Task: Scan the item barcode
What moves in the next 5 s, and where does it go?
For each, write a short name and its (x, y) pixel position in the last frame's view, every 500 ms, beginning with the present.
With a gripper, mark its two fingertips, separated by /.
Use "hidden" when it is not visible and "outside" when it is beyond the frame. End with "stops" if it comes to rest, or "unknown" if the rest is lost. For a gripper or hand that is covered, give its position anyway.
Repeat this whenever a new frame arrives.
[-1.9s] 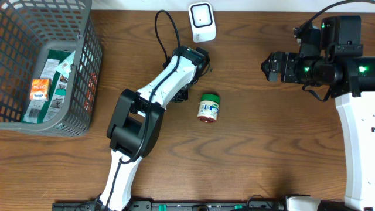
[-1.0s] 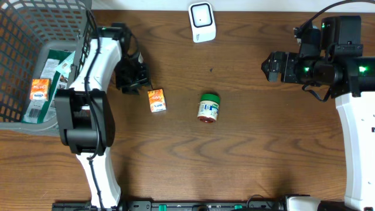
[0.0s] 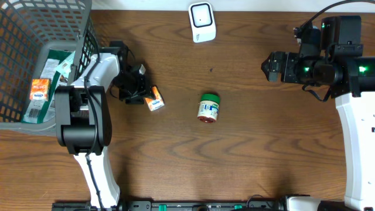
robot's left gripper: (145, 102)/(155, 98) (148, 98)/(158, 93) (142, 98)/(153, 94) (149, 99)/(152, 98) (140, 86)/(141, 86) (132, 88)/(133, 88) (138, 95)/(139, 95) (143, 99)/(143, 99) (144, 99)/(147, 99) (145, 101)/(149, 100) (145, 101)/(152, 101)

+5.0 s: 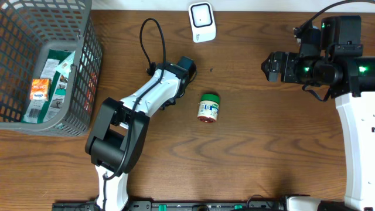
robot's left gripper: (145, 101)/(152, 101) (146, 100)/(154, 100) (108, 58)/(125, 49) (7, 72)/(20, 53) (21, 85)/(38, 73) (35, 89)/(48, 85) (41, 91)/(52, 89) (42, 91)/(53, 89) (41, 94)/(52, 91) (40, 91)/(50, 88) (43, 88)/(53, 86)

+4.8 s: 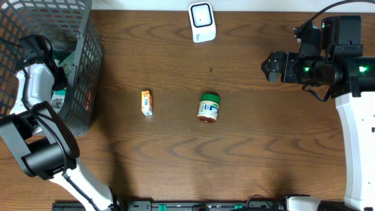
small orange tissue pack: hidden hidden hidden hidden (42, 87) hidden hidden hidden hidden (111, 53) (153, 69)
robot's left gripper: (43, 87)/(54, 85) (46, 91)/(56, 89) (46, 90)/(48, 90) (10, 59)/(11, 59) (21, 71)/(37, 64) (46, 90)/(60, 86) (43, 93)/(58, 89) (42, 87)/(43, 86) (13, 55)/(15, 54) (82, 49)/(83, 49) (165, 75)/(166, 75)

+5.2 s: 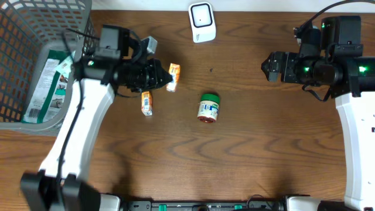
small orange tissue pack: (173, 77) (183, 88) (183, 93) (177, 89) stops
robot's left gripper: (171, 79)/(172, 78) (181, 88)/(182, 88) (181, 91)/(182, 91) (174, 88)/(174, 87) (168, 91)/(177, 84) (163, 78)/(176, 70) (87, 36)/(105, 24) (6, 61)/(24, 40) (36, 83)/(53, 67) (49, 78)/(64, 62) (65, 72)/(75, 57)

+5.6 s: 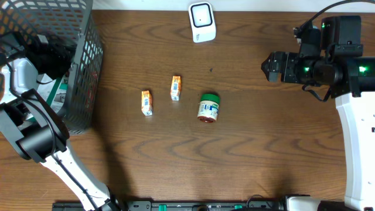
light teal wipes packet: hidden hidden hidden (62, 44) (32, 25) (114, 86) (162, 123) (183, 135) (199, 147) (198, 137) (194, 138)
robot's left gripper: (73, 62)/(78, 51) (76, 54)/(79, 45) (82, 59)/(86, 52) (66, 48)/(67, 47) (25, 39)/(26, 38) (116, 96)/(117, 96) (151, 126)/(152, 126) (173, 136)/(174, 137) (188, 145)/(189, 146) (188, 135)/(189, 136) (178, 134)/(179, 134)

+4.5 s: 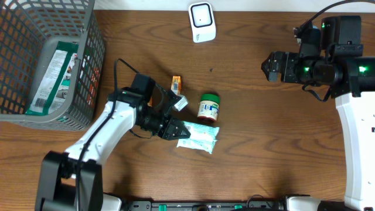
light teal wipes packet: (198, 137) (194, 138) (189, 138) (187, 139) (187, 139) (187, 139) (187, 139) (188, 138) (189, 135) stops
robot's left gripper: (188, 135)/(189, 136) (178, 134)/(179, 134) (168, 134)/(182, 136) (167, 118)/(169, 118) (172, 131)/(173, 131) (180, 139)/(181, 139) (182, 150)/(184, 150) (176, 157)/(177, 157) (170, 143)/(172, 142) (170, 131)/(172, 131) (142, 102)/(148, 100)

